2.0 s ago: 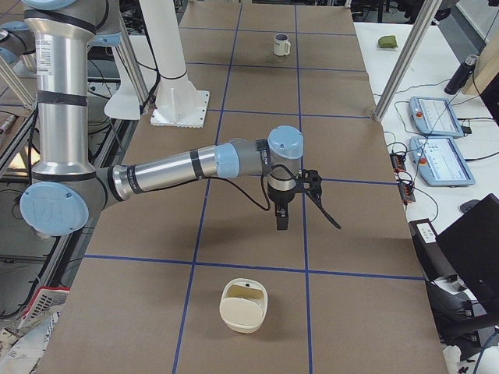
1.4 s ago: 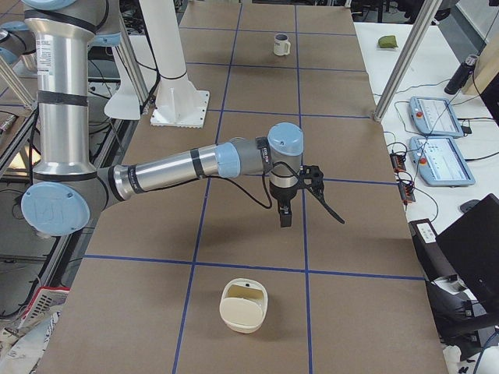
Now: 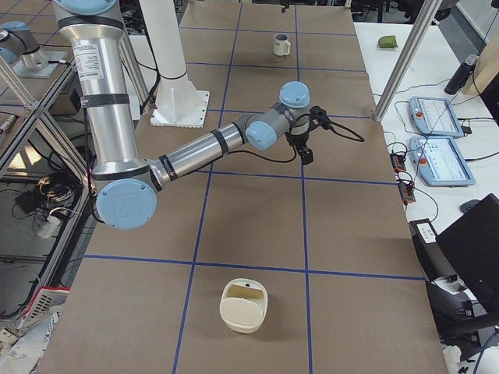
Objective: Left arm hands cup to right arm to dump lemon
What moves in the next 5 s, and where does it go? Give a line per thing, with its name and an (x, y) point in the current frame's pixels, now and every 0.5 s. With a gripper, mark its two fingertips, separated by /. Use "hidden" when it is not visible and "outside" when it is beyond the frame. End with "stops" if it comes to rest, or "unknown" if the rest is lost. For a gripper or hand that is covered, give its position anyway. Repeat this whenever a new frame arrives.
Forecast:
white mug: (281, 45) (281, 45) (281, 46) (281, 45) (284, 43) (295, 45) (306, 47) (317, 48) (314, 58) (309, 64) (304, 67)
robot's left gripper: (286, 11)/(283, 15) (284, 24)/(283, 30) (282, 35)/(281, 40) (280, 40)/(280, 41) (283, 37)/(283, 37) (298, 32)/(298, 32) (312, 35)/(312, 35) (310, 44)/(311, 44) (307, 53)/(307, 53) (302, 59)/(302, 59) (294, 63)/(294, 63)
robot's right gripper: (292, 146)/(305, 163) (292, 145)/(305, 161) (293, 144)/(305, 161) (292, 143)/(305, 160) (297, 132)/(311, 148) (302, 117)/(318, 129) (306, 101)/(322, 109) (300, 87)/(316, 93) (290, 74)/(304, 79) (287, 71)/(300, 76) (287, 71)/(300, 76)

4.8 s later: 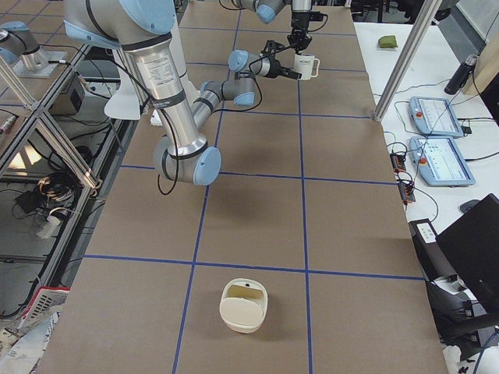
white mug: (306, 67) (303, 67) (299, 67) (298, 67) (298, 67) (297, 71) (300, 77) (309, 85) (316, 95) (302, 109) (289, 143)
robot's left gripper: (297, 62)/(298, 62) (291, 63)/(292, 63) (289, 62)/(290, 62) (288, 62)/(289, 62) (288, 62)/(288, 62) (287, 56)/(297, 57) (299, 40)/(310, 41) (304, 34)/(310, 37) (308, 27)/(308, 32) (309, 22)/(306, 29) (308, 22)/(306, 29)
robot's right gripper: (287, 71)/(300, 76) (288, 72)/(301, 76) (289, 72)/(302, 77) (288, 72)/(301, 77) (289, 72)/(301, 77) (290, 75)/(301, 80) (293, 83)/(303, 88) (302, 90)/(313, 98) (306, 96)/(317, 107) (291, 112)/(301, 125) (276, 142)/(285, 158)

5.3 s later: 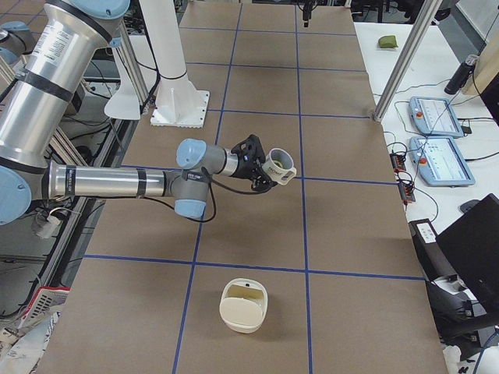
white mug: (279, 167) (270, 190) (261, 213) (254, 234) (250, 242) (248, 250) (246, 258) (246, 260) (249, 255) (252, 247) (252, 236)
yellow lemon: (277, 165) (269, 189) (261, 212) (254, 231) hidden hidden hidden (248, 299) stops
robot's right gripper: (270, 163)/(277, 183) (261, 187)/(263, 212) (258, 200)/(256, 225) (255, 214)/(250, 234) (253, 226)/(247, 240) (255, 236)/(251, 239) (253, 250)/(250, 243) (253, 256)/(251, 243) (253, 256)/(252, 242) (259, 230)/(258, 231) (253, 205)/(253, 224)

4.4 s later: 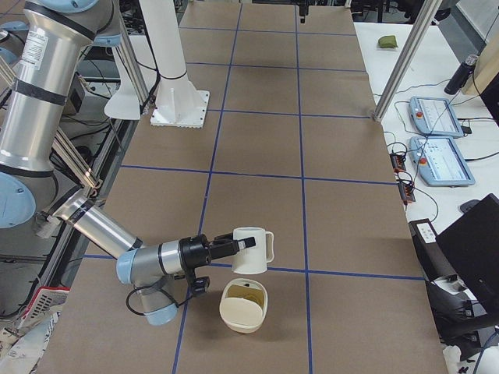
white mug: (252, 250) (252, 239) (253, 228) (253, 217) (273, 197) (295, 174) (319, 139) (328, 110) (322, 92) (313, 85) (310, 83)
robot's left gripper: (305, 18)/(302, 25) (305, 19)/(302, 26) (304, 20)/(301, 27) (303, 21)/(300, 28) (303, 22)/(300, 29) (302, 23)/(299, 30) (300, 29)/(299, 37) (305, 39)/(310, 45) (314, 47)/(324, 51) (315, 54)/(327, 56) (308, 63)/(317, 66)
robot's right gripper: (257, 241)/(256, 235) (256, 210)/(256, 225) (246, 201)/(251, 225) (245, 206)/(255, 229) (253, 209)/(267, 227) (288, 172)/(302, 189) (314, 138)/(328, 151) (317, 113)/(330, 123) (313, 97)/(322, 103) (305, 89)/(312, 96) (304, 87)/(311, 93)

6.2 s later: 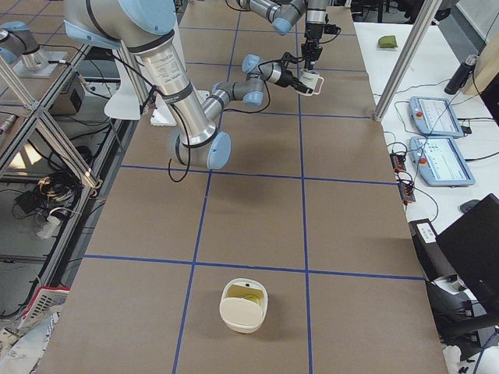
white mug: (310, 83) (310, 83) (310, 83) (310, 83) (310, 83) (310, 83) (310, 83) (312, 82) (314, 79) (316, 76) (318, 73)
robot's left gripper: (306, 71)/(310, 72) (307, 70)/(310, 71) (306, 71)/(310, 72) (305, 72)/(309, 73) (304, 74)/(307, 75) (305, 75)/(305, 75) (305, 75)/(305, 75) (305, 75)/(306, 75) (306, 75)/(307, 75) (312, 69)/(312, 69) (314, 64)/(314, 65)
robot's right gripper: (304, 85)/(312, 92) (304, 87)/(312, 93) (304, 86)/(312, 92) (304, 85)/(312, 92) (305, 85)/(312, 92) (304, 86)/(312, 92) (303, 86)/(312, 91) (298, 86)/(308, 91) (289, 84)/(299, 89) (292, 82)/(301, 87) (307, 96)/(318, 103)

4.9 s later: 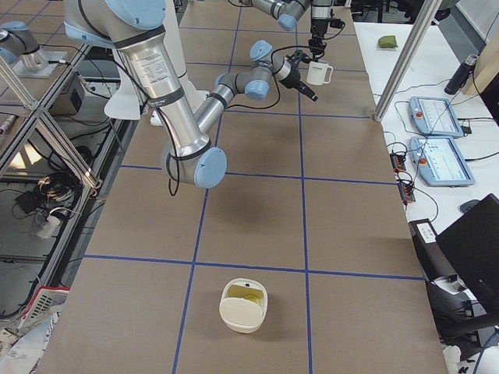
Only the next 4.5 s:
white mug: (318, 73) hidden hidden (285, 48) stops
robot's left gripper: (314, 65)/(314, 65) (309, 60)/(309, 60) (296, 48)/(296, 49) (285, 38)/(285, 39) (282, 39)/(282, 39) (285, 37)/(285, 38) (290, 27)/(287, 34) (295, 10)/(290, 18) outside outside
robot's right gripper: (305, 93)/(316, 100) (318, 111)/(329, 122) (328, 130)/(340, 142) (337, 139)/(348, 155) (338, 149)/(348, 168) (340, 157)/(349, 177) (336, 166)/(345, 186) (325, 192)/(334, 215) (308, 211)/(317, 236) (302, 218)/(309, 243)

